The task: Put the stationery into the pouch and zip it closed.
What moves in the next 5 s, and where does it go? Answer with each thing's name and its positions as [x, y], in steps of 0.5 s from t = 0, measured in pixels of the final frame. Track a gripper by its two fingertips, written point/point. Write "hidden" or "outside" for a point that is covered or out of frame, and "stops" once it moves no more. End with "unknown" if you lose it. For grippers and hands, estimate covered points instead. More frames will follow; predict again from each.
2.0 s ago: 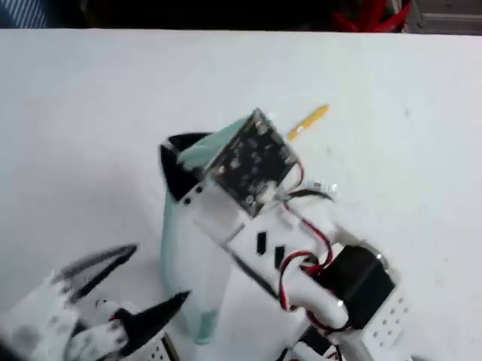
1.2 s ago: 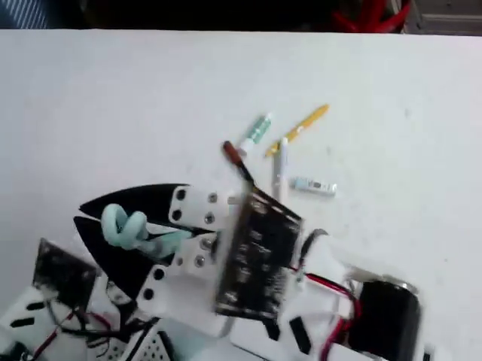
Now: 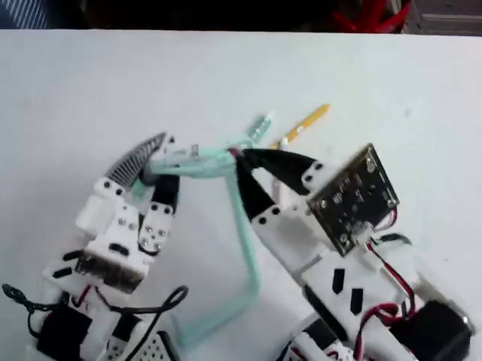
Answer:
translucent mint zipper pouch: [194, 248] [178, 200] [167, 162] [194, 147] [211, 142] [193, 156] [179, 165] [182, 182] [196, 207] [202, 223] [192, 226]
left gripper: [166, 132]/[174, 138] [166, 92]/[174, 97] [166, 59]/[174, 64] [198, 29]/[207, 31] [219, 24]/[228, 26] [188, 75]/[196, 81] [160, 94]/[167, 99] [177, 86]/[185, 92] [210, 89]/[217, 95] [228, 97]/[235, 104] [219, 109]/[226, 117]
right gripper: [236, 154]/[242, 150] [246, 162]/[251, 158] [253, 169]/[258, 166] [248, 181]/[253, 178] [244, 190]/[249, 187] [244, 190]/[249, 187] [244, 190]/[249, 187] [244, 190]/[249, 187] [244, 187]/[274, 168] [234, 194]/[275, 159] [213, 202]/[252, 159]

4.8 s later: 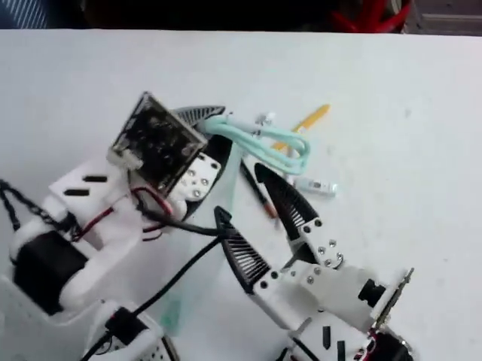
translucent mint zipper pouch: [197, 224] [185, 229] [178, 252] [188, 263] [190, 266] [186, 265] [182, 263] [188, 259] [214, 244] [214, 242] [209, 241]
left gripper: [225, 107]/[232, 114] [210, 114]/[218, 122] [203, 124]/[210, 132] [224, 163]/[228, 172] [231, 179]/[234, 188] [228, 180]/[231, 188] [224, 180]/[228, 189] [212, 184]/[223, 201] [166, 194]/[207, 244] [182, 216]/[224, 257] [193, 212]/[233, 251]
right gripper: [217, 207]/[256, 163] [207, 195]/[247, 152] [200, 202]/[235, 158] [217, 202]/[261, 153] [223, 206]/[262, 160] [219, 213]/[246, 176] [216, 220]/[230, 191] [219, 205]/[227, 197] [239, 166]/[246, 159] [225, 165]/[233, 158] [201, 156]/[209, 150]

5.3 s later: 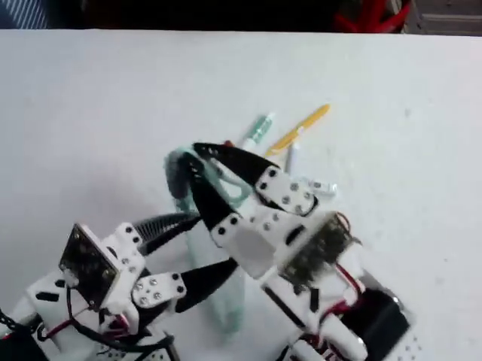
translucent mint zipper pouch: [209, 247] [203, 244] [197, 254] [228, 266] [282, 262] [292, 265] [292, 265] [292, 261] [291, 259] [282, 259] [276, 233]
left gripper: [202, 215]/[240, 258] [197, 214]/[234, 260] [120, 227]/[175, 257] [123, 239]/[182, 279] [137, 237]/[194, 276] [148, 195]/[188, 211] [160, 193]/[166, 196] [161, 195]/[168, 198] [161, 196]/[168, 199] [161, 196]/[168, 199] [169, 202]/[196, 220]
right gripper: [185, 152]/[193, 144] [153, 145]/[160, 137] [148, 133]/[155, 126] [164, 115]/[171, 110] [245, 167]/[252, 162] [343, 196]/[349, 190] [361, 252]/[377, 241] [359, 263]/[389, 234] [358, 263]/[384, 234] [361, 254]/[372, 247] [354, 239]/[363, 233]

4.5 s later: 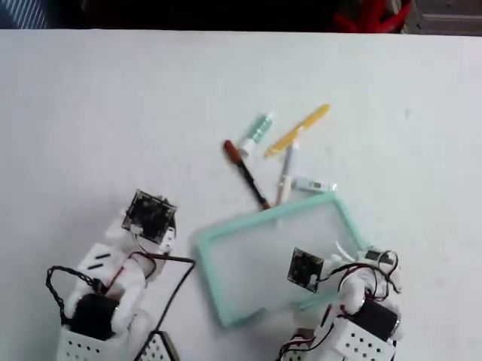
translucent mint zipper pouch: [282, 259] [276, 233] [272, 246] [277, 263] [280, 267] [279, 267] [275, 268] [273, 269] [287, 250] [267, 222] [224, 217]
left gripper: [161, 196]/[168, 199] [169, 202]/[196, 220] [186, 211]/[223, 244] [193, 220]/[229, 257] [194, 223]/[228, 260] [193, 221]/[227, 256] [193, 221]/[227, 256] [193, 221]/[227, 256] [193, 221]/[227, 256] [203, 226]/[233, 264] [197, 224]/[232, 263]
right gripper: [361, 254]/[372, 247] [354, 239]/[363, 233] [338, 212]/[345, 206] [349, 218]/[356, 213] [363, 239]/[373, 232] [364, 259]/[377, 250] [360, 267]/[370, 259] [358, 267]/[364, 261] [379, 232]/[386, 227] [325, 162]/[334, 157] [229, 149]/[238, 142]

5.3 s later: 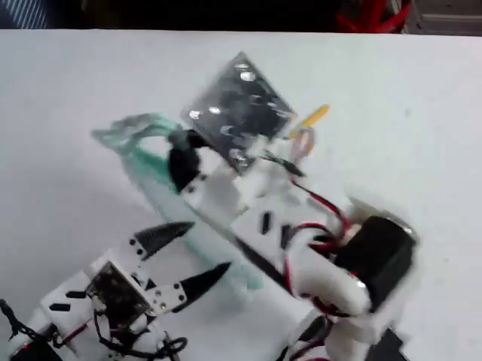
translucent mint zipper pouch: [197, 214] [178, 193] [191, 184] [191, 223] [196, 234] [177, 181] [163, 175] [166, 201] [170, 232] [175, 263] [230, 248]
left gripper: [194, 223]/[231, 262] [146, 191]/[191, 211] [109, 169]/[162, 175] [97, 169]/[152, 175] [113, 169]/[160, 187] [108, 180]/[165, 190] [105, 194]/[164, 201] [96, 186]/[156, 194] [85, 174]/[146, 183] [74, 162]/[136, 171] [139, 163]/[186, 188]
right gripper: [172, 141]/[180, 133] [145, 109]/[154, 101] [142, 92]/[151, 85] [104, 121]/[111, 113] [85, 90]/[93, 82] [91, 76]/[99, 69] [112, 82]/[120, 74] [118, 105]/[127, 95] [119, 132]/[128, 122] [120, 159]/[130, 148] [126, 82]/[134, 74]

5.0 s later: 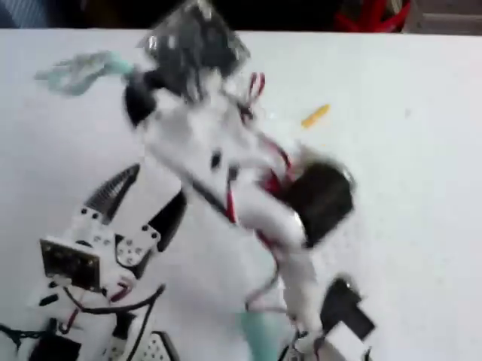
translucent mint zipper pouch: [230, 248] [185, 179] [175, 212] [205, 225] [231, 237] [236, 246] [241, 250] [249, 242] [222, 220] [200, 207] [202, 198]
left gripper: [139, 163]/[186, 188] [131, 168]/[182, 180] [104, 205]/[158, 217] [122, 201]/[174, 219] [139, 198]/[190, 222] [156, 189]/[205, 219] [172, 179]/[219, 210] [169, 185]/[220, 218] [165, 197]/[217, 233] [164, 196]/[217, 230] [142, 204]/[200, 233]
right gripper: [126, 82]/[134, 74] [148, 83]/[156, 77] [133, 115]/[142, 108] [177, 137]/[186, 129] [215, 159]/[224, 151] [214, 177]/[222, 169] [210, 184]/[218, 176] [217, 155]/[225, 148] [177, 143]/[186, 135] [163, 131]/[172, 122] [193, 94]/[202, 85]

